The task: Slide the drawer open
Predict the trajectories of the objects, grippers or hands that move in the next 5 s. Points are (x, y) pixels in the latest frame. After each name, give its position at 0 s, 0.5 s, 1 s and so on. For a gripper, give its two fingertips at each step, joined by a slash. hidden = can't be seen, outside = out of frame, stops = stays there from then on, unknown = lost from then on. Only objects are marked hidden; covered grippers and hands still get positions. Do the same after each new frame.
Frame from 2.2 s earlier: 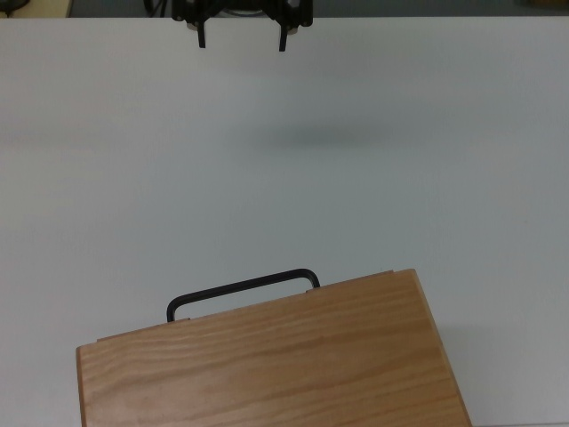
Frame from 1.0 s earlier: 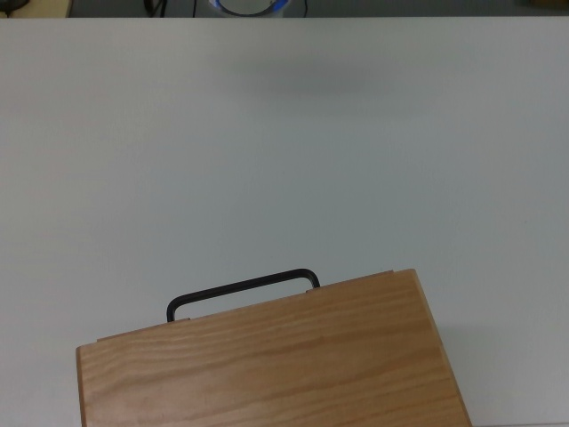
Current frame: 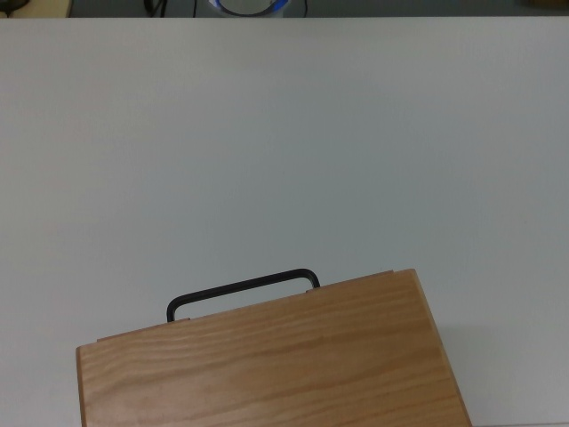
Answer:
wooden drawer with black handle: (271, 409) (271, 409) (271, 409) (271, 409) (271, 409) (271, 409) (271, 409) (270, 404) (264, 374) (253, 328) (242, 277)
black two-finger gripper: outside outside outside (209, 134)/(206, 142) (231, 230)/(231, 241) (246, 280)/(248, 293) (252, 281)/(259, 293) (250, 277)/(257, 285) (244, 250)/(250, 257) (233, 212)/(239, 218) (221, 175)/(227, 177)

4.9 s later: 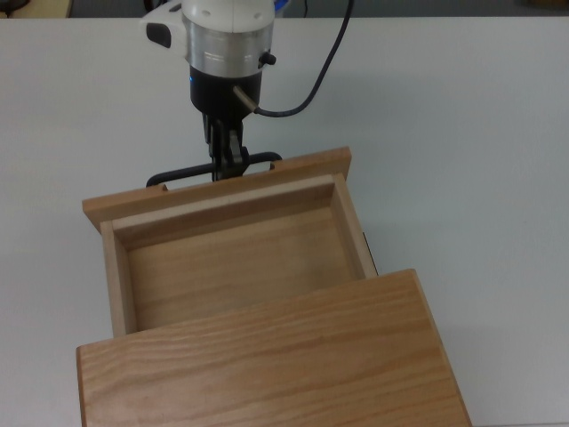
wooden drawer with black handle: (244, 286) (235, 244) (232, 230) stops
black two-finger gripper: (221, 184)/(229, 187) (220, 142)/(223, 142) (207, 112)/(210, 111) (172, 63)/(195, 81) (163, 30)/(218, 50) (174, 12)/(255, 21) (168, 11)/(249, 18) (128, 4)/(209, 14) (121, 2)/(201, 12) (123, 1)/(203, 11) (125, 2)/(205, 11)

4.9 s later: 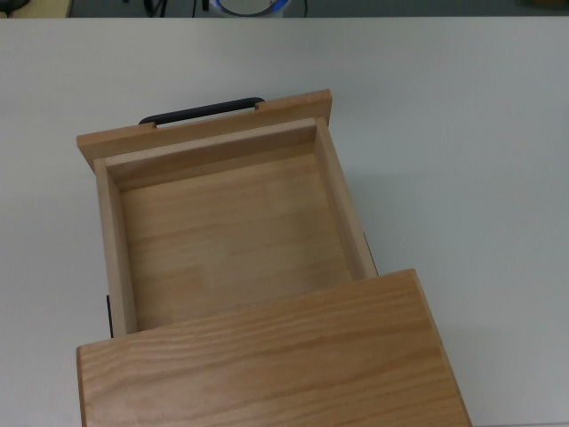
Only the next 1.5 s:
black two-finger gripper: (125, 2)/(205, 11) (126, 2)/(206, 11) (134, 3)/(214, 11) (142, 2)/(223, 9)

